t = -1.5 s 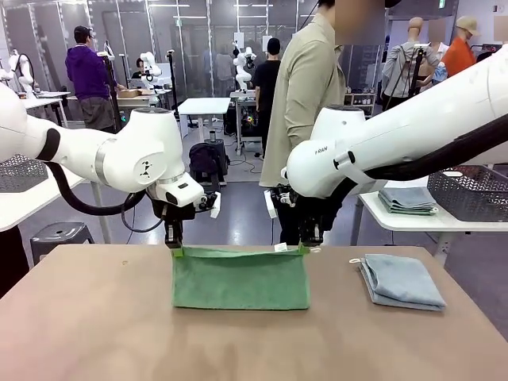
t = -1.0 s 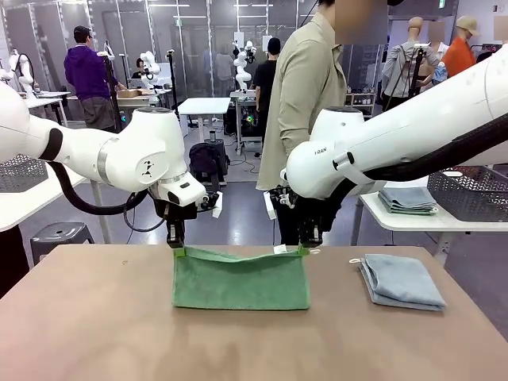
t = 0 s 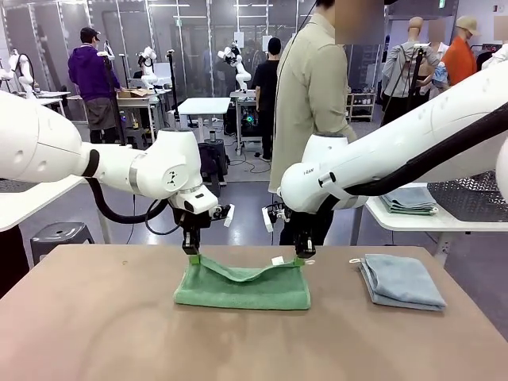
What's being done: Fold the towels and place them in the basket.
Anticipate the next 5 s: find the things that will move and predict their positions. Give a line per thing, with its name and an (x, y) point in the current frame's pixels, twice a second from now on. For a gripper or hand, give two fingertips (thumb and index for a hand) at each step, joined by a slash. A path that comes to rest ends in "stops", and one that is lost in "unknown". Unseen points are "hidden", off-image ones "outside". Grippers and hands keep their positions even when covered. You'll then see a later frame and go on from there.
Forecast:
hand on the left: outside outside outside outside outside (430, 194)/(433, 202) (429, 203)/(433, 214) outside outside outside outside
robot's left gripper: (196, 263)/(197, 262) (194, 269)/(194, 268) (189, 273)/(190, 268) (189, 267)/(190, 252) (180, 252)/(185, 234) (151, 241)/(160, 221) (138, 250)/(149, 229) (136, 249)/(146, 228) (141, 243)/(149, 222) (144, 244)/(153, 226) (145, 245)/(154, 227)
robot's right gripper: (298, 262)/(298, 263) (298, 267)/(298, 267) (298, 262)/(300, 269) (295, 243)/(299, 261) (290, 233)/(291, 252) (313, 220)/(294, 233) (331, 263)/(305, 257) (325, 251)/(300, 239) stops

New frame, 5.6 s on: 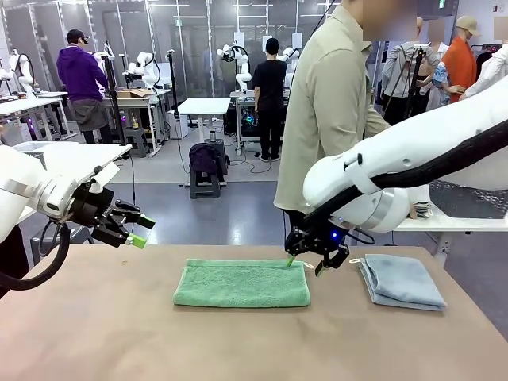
green towel: (242, 283) (242, 283) (242, 283) (242, 283) (242, 283) (243, 283) (245, 283) (251, 281) stops
stack of folded towels: (405, 203) (403, 203) (395, 201) hidden (407, 144) (400, 132) hidden hidden hidden hidden hidden
dark perforated basket: (472, 187) hidden (399, 159) (395, 160) (395, 160) (395, 160) (395, 160) hidden hidden hidden hidden
hand on the left: (413, 206)/(415, 217) (412, 205)/(414, 215) outside (401, 159)/(410, 164) (419, 131)/(430, 132) (412, 114)/(420, 117) outside outside outside outside outside
robot's right gripper: (315, 274)/(288, 264) (314, 282)/(288, 272) (312, 282)/(286, 275) (309, 285)/(289, 279) (300, 284)/(296, 283) (299, 284)/(298, 284) (301, 282)/(300, 282) (306, 261)/(305, 261) (287, 243)/(286, 243) (288, 247)/(287, 247) (306, 271)/(305, 271)

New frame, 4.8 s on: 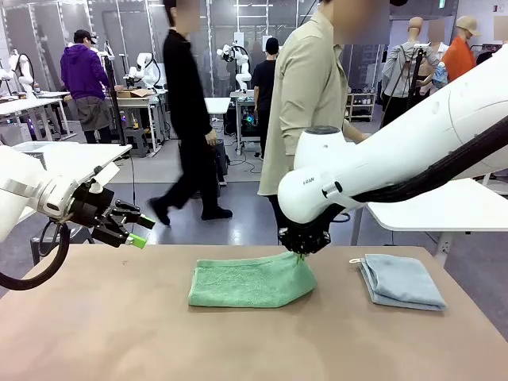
hand on the left: outside outside outside outside (242, 223)/(237, 230) (233, 221)/(228, 228) (217, 217)/(213, 225) (229, 211)/(226, 218) (241, 205)/(238, 212) (244, 200)/(241, 208) (248, 202)/(244, 210)
hand on the right: outside outside outside (339, 159)/(340, 168) (314, 182)/(318, 190) (305, 196)/(309, 203) (306, 204)/(307, 211) outside outside outside outside
robot's right gripper: (299, 260)/(298, 260) (313, 280)/(312, 280) (319, 287)/(313, 287) (318, 288)/(311, 287) (319, 285)/(311, 285) (325, 282)/(313, 281) (322, 287)/(310, 286) (315, 287)/(315, 287) (314, 287)/(313, 287) (314, 273)/(313, 273) (283, 242)/(282, 242)

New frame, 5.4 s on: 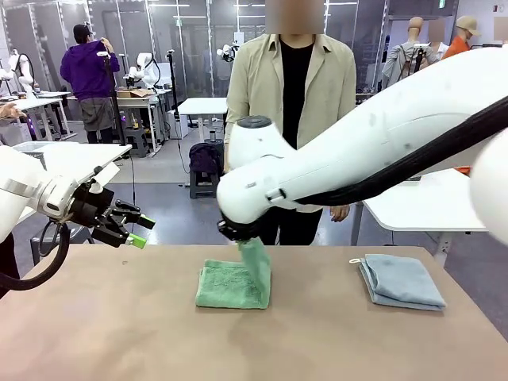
hand on the right: (332, 214)/(333, 221) outside outside (306, 214)/(306, 220) (308, 212)/(308, 220) (310, 213)/(310, 220) (311, 214)/(311, 221) (311, 214)/(311, 221) (310, 214)/(310, 221) outside outside
robot's right gripper: (239, 247)/(238, 248) (221, 262)/(220, 262) (217, 267)/(200, 265) (217, 264)/(192, 260) (252, 240)/(225, 234) (272, 239)/(244, 232) (269, 239)/(241, 232) (269, 239)/(241, 232) (269, 243)/(242, 236) (274, 265)/(248, 258) (279, 276)/(255, 269)

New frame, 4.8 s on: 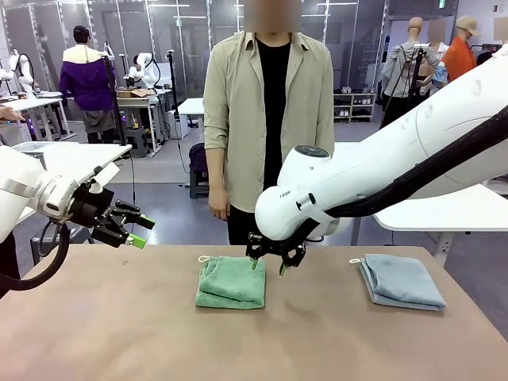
green towel: (231, 283) (231, 283) (231, 283) (231, 283) (231, 283) (231, 283) (234, 282) (259, 277) (321, 266) (356, 260) (384, 258)
hand on the left: (229, 213)/(225, 221) (229, 213)/(226, 221) (230, 213)/(226, 221) (229, 214)/(225, 222) (227, 214)/(224, 222) (225, 216)/(222, 224) (218, 218)/(215, 226) (211, 221)/(208, 229) (209, 221)/(206, 229) (223, 220)/(220, 228) (238, 219)/(234, 227)
hand on the right: outside outside outside outside outside outside outside outside (296, 214)/(297, 222) (309, 215)/(310, 223) (323, 216)/(324, 224)
robot's right gripper: (280, 273)/(255, 266) (276, 280)/(252, 273) (272, 283)/(249, 277) (260, 283)/(249, 279) (255, 281)/(254, 281) (255, 281)/(253, 280) (255, 281)/(253, 280) (274, 262)/(272, 261) (334, 238)/(331, 238) (369, 230)/(367, 230) (398, 233)/(395, 233)

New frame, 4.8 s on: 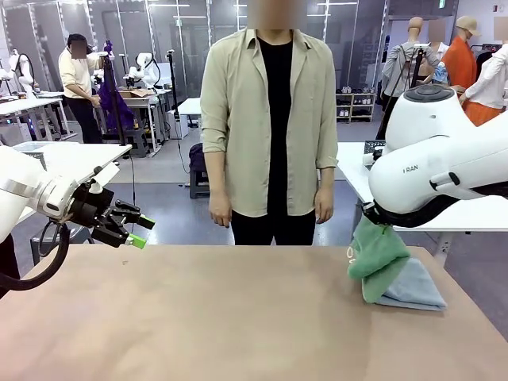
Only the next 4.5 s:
green towel: (377, 257) (395, 260) (402, 268) (405, 271) (408, 275) (409, 276) (409, 276) (409, 276) (404, 272) (391, 263)
light blue towel: (402, 282) (402, 282) (402, 282) (402, 282) (402, 282) (402, 282) (402, 282) (402, 282) (397, 279) (386, 274)
hand on the left: (231, 219)/(228, 228) (248, 219)/(245, 227) (254, 218)/(251, 226) (262, 218)/(259, 226) (271, 218)/(267, 226) (274, 223)/(270, 231) (276, 231)/(271, 239) (279, 240)/(274, 248) (277, 246)/(272, 254) (268, 248)/(262, 256)
hand on the right: (317, 216)/(317, 224) (333, 217)/(333, 225) (339, 219)/(338, 227) (339, 219)/(337, 227) (338, 220)/(337, 228) (341, 222)/(339, 230) (358, 224)/(358, 232) (384, 225)/(388, 234) (397, 229)/(405, 237) (389, 238)/(402, 244)
robot's right gripper: (387, 231)/(384, 231) (408, 238)/(405, 238) (418, 251)/(406, 252) (436, 244)/(407, 245) (444, 214)/(408, 215) (457, 192)/(410, 191) (463, 187)/(415, 185) stops

